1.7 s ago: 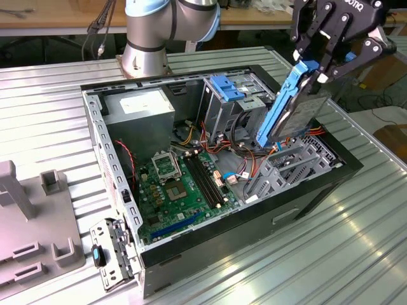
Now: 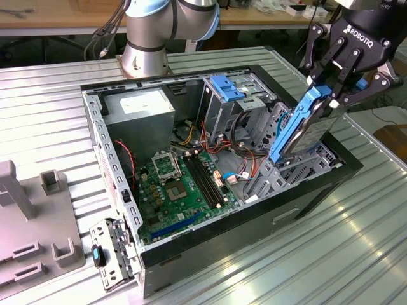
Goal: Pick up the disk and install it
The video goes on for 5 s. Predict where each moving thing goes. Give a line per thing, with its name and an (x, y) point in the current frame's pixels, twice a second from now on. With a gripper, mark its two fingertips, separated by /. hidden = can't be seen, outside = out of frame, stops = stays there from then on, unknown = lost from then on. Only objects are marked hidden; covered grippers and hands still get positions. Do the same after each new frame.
hard disk in blue caddy: (315, 121) (315, 122) (315, 124) (314, 126) (313, 127) (312, 129) (311, 131) (310, 133) (309, 134) (308, 136) (307, 138)
gripper: (311, 100)/(323, 112) (311, 101)/(323, 113) (312, 103)/(323, 114) (311, 106)/(322, 117) (310, 108)/(321, 120) (309, 110)/(320, 122) (308, 112)/(319, 124) (307, 114)/(318, 126) (306, 116)/(317, 128) (304, 118)/(315, 130) (303, 120)/(314, 132)

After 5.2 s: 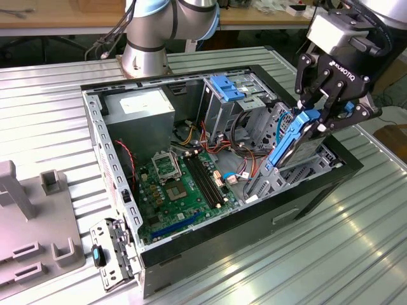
hard disk in blue caddy: (307, 139) (304, 143) (302, 145) (301, 148) (299, 151) (297, 154) (295, 157) (293, 159) (293, 160) (291, 162) (287, 166)
gripper: (302, 122)/(313, 133) (300, 125)/(311, 137) (298, 129)/(308, 140) (296, 132)/(306, 144) (294, 135)/(304, 146) (292, 138)/(302, 149) (290, 142)/(300, 153) (288, 145)/(297, 157) stops

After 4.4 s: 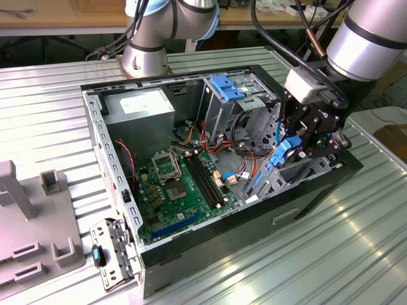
hard disk in blue caddy: (292, 161) (288, 165) (284, 169) (281, 173) stops
gripper: (287, 147)/(296, 158) (286, 145)/(298, 159) (286, 145)/(298, 159) (286, 145)/(298, 159) (296, 147)/(301, 152) (301, 150)/(302, 150) (299, 153)/(300, 154) (301, 151)/(301, 152) (303, 148)/(303, 149) stops

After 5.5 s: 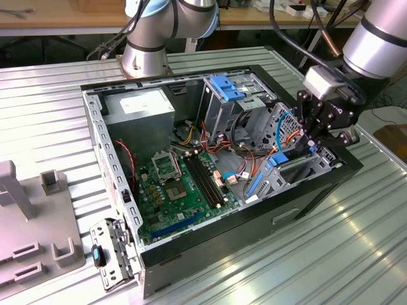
gripper: (303, 147)/(304, 148) (307, 142)/(308, 142) (308, 141)/(308, 142) (309, 139)/(310, 139) (312, 136)/(313, 136) (312, 134)/(313, 134) (312, 133)/(313, 134) (314, 127)/(314, 127) (315, 125)/(315, 125) stops

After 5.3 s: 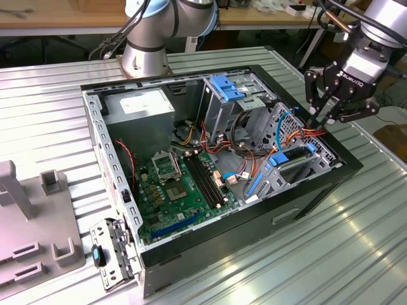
gripper: (314, 123)/(319, 125) (313, 121)/(323, 127) (313, 121)/(324, 126) (314, 121)/(325, 126) (314, 121)/(325, 126) (315, 120)/(326, 124) (315, 121)/(326, 124) (314, 122)/(325, 124) (315, 121)/(326, 123) (317, 121)/(328, 123) (318, 120)/(329, 122)

